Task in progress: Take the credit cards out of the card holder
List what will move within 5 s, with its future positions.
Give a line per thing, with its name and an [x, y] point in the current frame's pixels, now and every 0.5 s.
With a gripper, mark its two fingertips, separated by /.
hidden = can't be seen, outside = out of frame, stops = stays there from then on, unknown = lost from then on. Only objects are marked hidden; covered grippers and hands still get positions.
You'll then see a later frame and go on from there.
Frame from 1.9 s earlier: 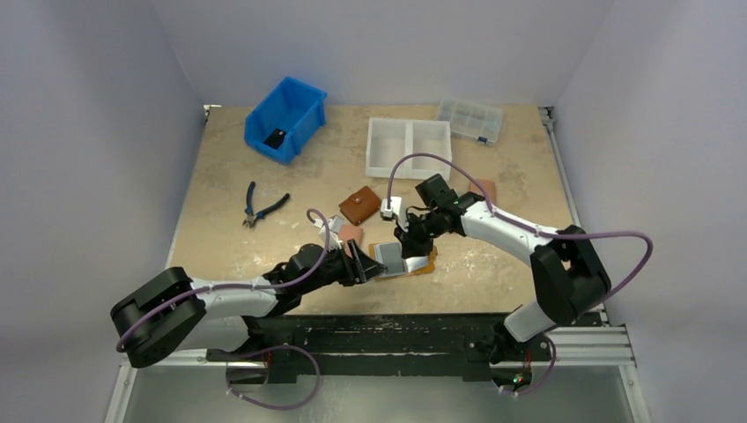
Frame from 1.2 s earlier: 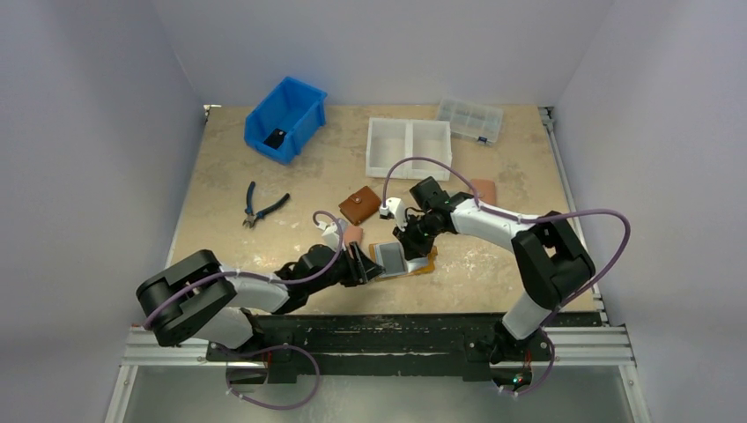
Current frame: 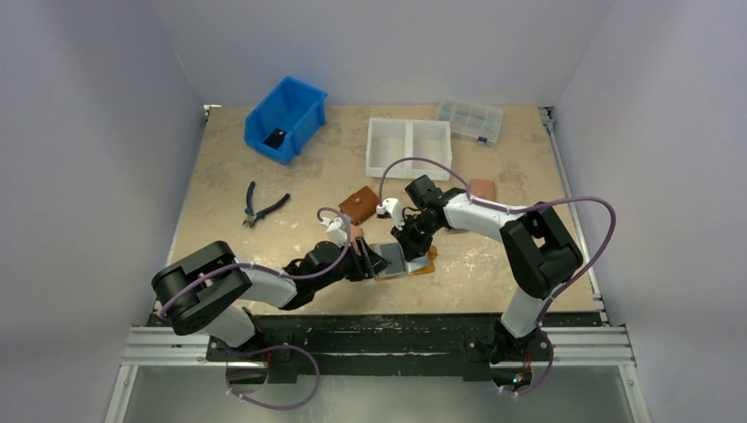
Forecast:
robot's left gripper: [377, 263]/[390, 262] [379, 261]/[389, 260] [379, 263]/[389, 262] [380, 263]/[390, 262] [382, 263]/[392, 262] [383, 263]/[394, 259] [383, 261]/[395, 256] [388, 264]/[399, 262] [388, 260]/[399, 258] [363, 252]/[381, 249] [382, 264]/[392, 261]

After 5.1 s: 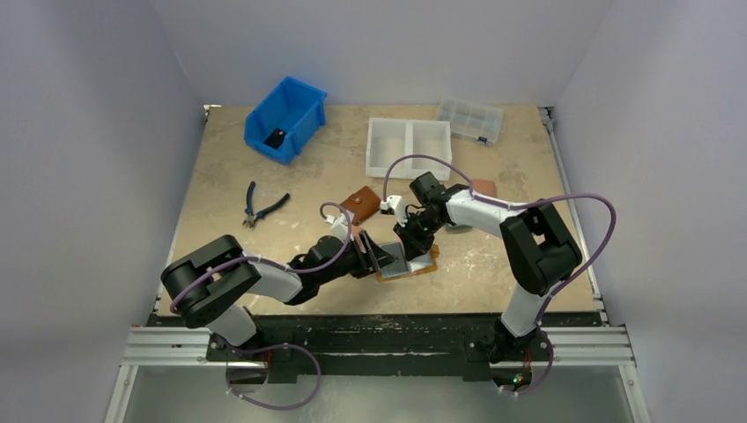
robot's left gripper: [385, 262]/[396, 258] [379, 265]/[393, 259] [380, 263]/[395, 257] [382, 265]/[397, 259] [384, 265]/[399, 260] [384, 265]/[398, 260] [386, 265]/[401, 259] [393, 261]/[403, 257] [396, 260]/[402, 258] [404, 260]/[411, 259] [409, 263]/[418, 261]
robot's right gripper: [407, 258]/[407, 257] [407, 258]/[407, 258] [407, 258]/[408, 258] [407, 258]/[408, 258] [407, 258]/[408, 258] [407, 258]/[408, 258] [408, 258]/[408, 257] [408, 258]/[408, 257] [412, 251]/[412, 250] [408, 245]/[414, 239] [404, 244]/[413, 240]

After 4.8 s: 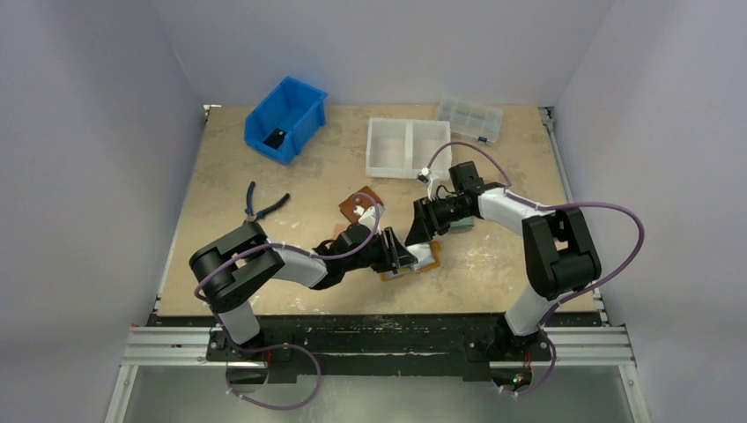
robot's left gripper: [408, 262]/[416, 260] [414, 260]/[423, 258] [402, 257]/[412, 255] [379, 244]/[394, 242] [396, 258]/[406, 255] [402, 261]/[410, 258] [403, 258]/[408, 257] [404, 255]/[406, 254] [405, 254]/[405, 254] [402, 257]/[402, 257] [395, 261]/[396, 261]

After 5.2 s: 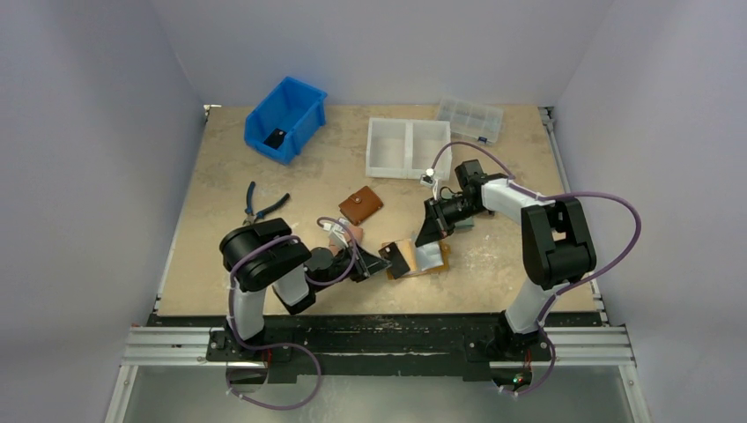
black credit card: [394, 259] [386, 248] hidden hidden hidden [274, 134] stops
robot's left gripper: [390, 262]/[391, 262] [382, 251]/[382, 251] [338, 187]/[339, 187] [293, 125]/[294, 125] [272, 119]/[274, 119] [275, 134]/[279, 134] [230, 97]/[254, 93] [261, 148]/[281, 137] [310, 191]/[329, 192] [340, 235]/[359, 237] [362, 253]/[380, 257]
robot's right gripper: [416, 243]/[416, 243] [428, 239]/[428, 239] [432, 230]/[442, 221] [435, 227]/[445, 214] [434, 228]/[443, 215] [434, 230]/[443, 217] [435, 231]/[443, 218] [434, 233]/[441, 217] [435, 237]/[440, 218] [435, 241]/[439, 220] [435, 244]/[438, 222]

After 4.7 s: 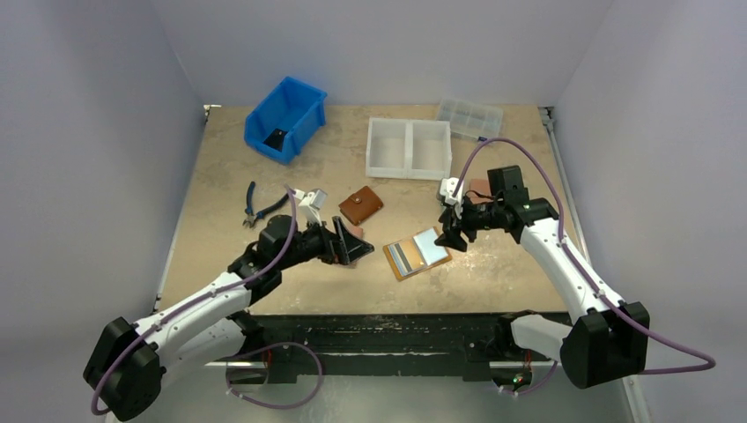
robot's left gripper: [353, 243]/[372, 247] [373, 261]/[391, 267] [383, 275]/[400, 282] [384, 272]/[401, 275] [385, 271]/[399, 273] [393, 265]/[403, 265] [392, 262]/[400, 262] [397, 260]/[403, 260] [400, 258]/[403, 258] [399, 258]/[399, 258] [399, 252]/[400, 252]
robot's right gripper: [435, 242]/[439, 220] [435, 246]/[438, 224] [437, 257]/[436, 233] [438, 261]/[436, 237] [429, 252]/[430, 245] [417, 253]/[419, 247] [410, 249]/[414, 245] stops

